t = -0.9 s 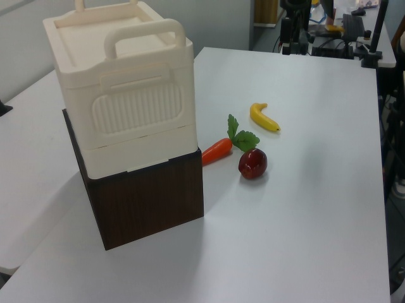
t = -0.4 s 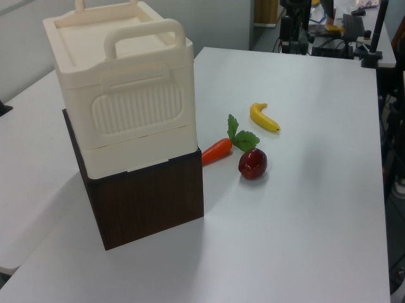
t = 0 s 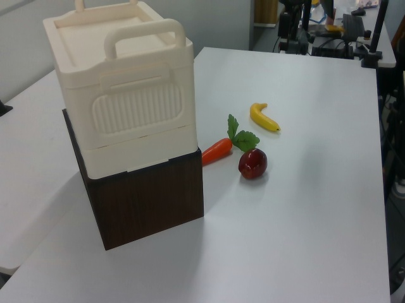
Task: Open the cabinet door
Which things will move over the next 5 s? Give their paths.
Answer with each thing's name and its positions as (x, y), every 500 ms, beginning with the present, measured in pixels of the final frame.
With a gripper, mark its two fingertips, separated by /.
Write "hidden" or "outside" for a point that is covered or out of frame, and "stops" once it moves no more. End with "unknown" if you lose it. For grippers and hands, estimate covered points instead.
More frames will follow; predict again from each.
gripper: (292, 39)/(284, 51) (270, 38)/(264, 49) (239, 43)/(243, 54) (219, 55)/(233, 68) (198, 64)/(214, 80) (191, 82)/(203, 95) (193, 92)/(197, 97) (193, 93)/(196, 95) (193, 93)/(196, 95) (196, 92)/(198, 94) (206, 88)/(208, 90)

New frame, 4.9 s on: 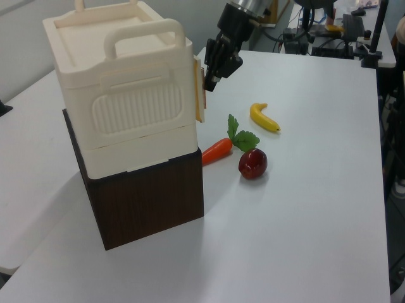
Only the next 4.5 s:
cream cabinet door: (177, 73) (181, 72) (185, 71) (186, 70) (187, 70) (196, 64) (198, 53) (191, 46) (184, 42) (185, 43)
gripper: (205, 88)/(207, 91) (223, 77)/(229, 82) (234, 36)/(243, 45) (232, 25)/(240, 33) (207, 50)/(215, 61) (211, 55)/(214, 67) (228, 39)/(224, 49) (239, 27)/(231, 36) (269, 44)/(261, 56) (284, 58)/(276, 71)

